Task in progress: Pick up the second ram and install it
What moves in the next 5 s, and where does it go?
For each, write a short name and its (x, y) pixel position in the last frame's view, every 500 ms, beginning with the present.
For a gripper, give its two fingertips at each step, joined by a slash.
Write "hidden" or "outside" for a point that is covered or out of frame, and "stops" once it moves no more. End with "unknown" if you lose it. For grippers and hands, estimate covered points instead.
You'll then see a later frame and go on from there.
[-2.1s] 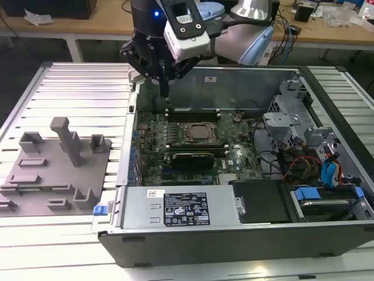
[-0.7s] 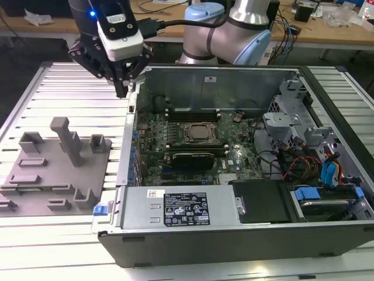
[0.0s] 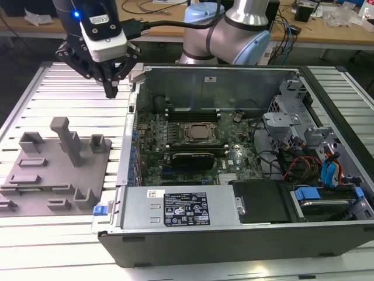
gripper: (109, 99)/(108, 99) (99, 99)/(99, 99) (93, 100)/(93, 100) (85, 100)/(85, 100) (77, 101)/(77, 101) (72, 101)/(72, 101) (69, 101)/(69, 101) (66, 102)/(65, 102) (61, 102)/(61, 102) (55, 103)/(55, 103) (49, 103)/(49, 103)

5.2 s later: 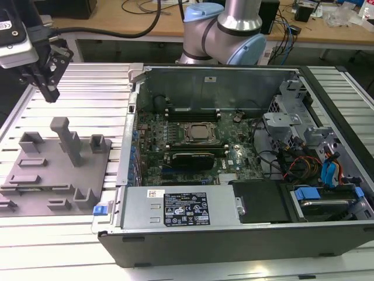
gripper: (47, 103)/(47, 103) (40, 104)/(40, 104) (34, 105)/(34, 105) (28, 105)/(27, 105) (23, 107)/(22, 107) (18, 109)/(18, 109) (15, 111)/(15, 111) (11, 114)/(11, 114) (8, 119)/(7, 119) (4, 125)/(4, 125) (2, 130)/(1, 130)

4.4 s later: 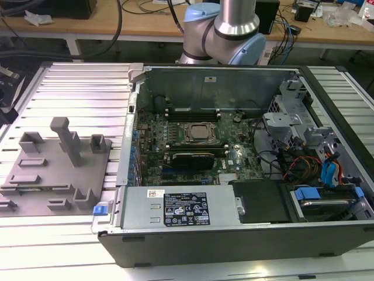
gripper: (5, 124)/(4, 124) (2, 129)/(2, 129) outside outside (3, 133)/(3, 133) stops

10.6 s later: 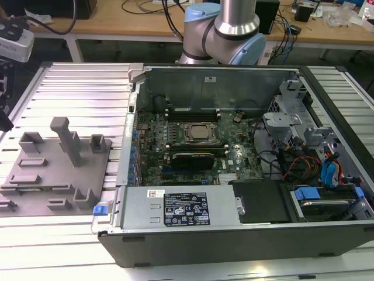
gripper: outside outside outside outside outside outside (1, 132)/outside (4, 127)/outside (6, 130)/outside (8, 132)/outside (12, 137)/(3, 148)

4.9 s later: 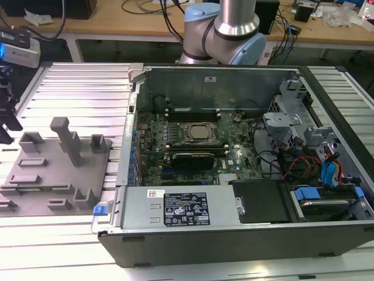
gripper: (10, 134)/(1, 146) (15, 141)/(7, 152) (17, 143)/(8, 154) (18, 144)/(10, 156) (19, 146)/(11, 157) (20, 147)/(12, 159) (21, 148)/(13, 160) (22, 149)/(14, 161) (23, 151)/(15, 162) (25, 153)/(17, 164) (26, 155)/(19, 166)

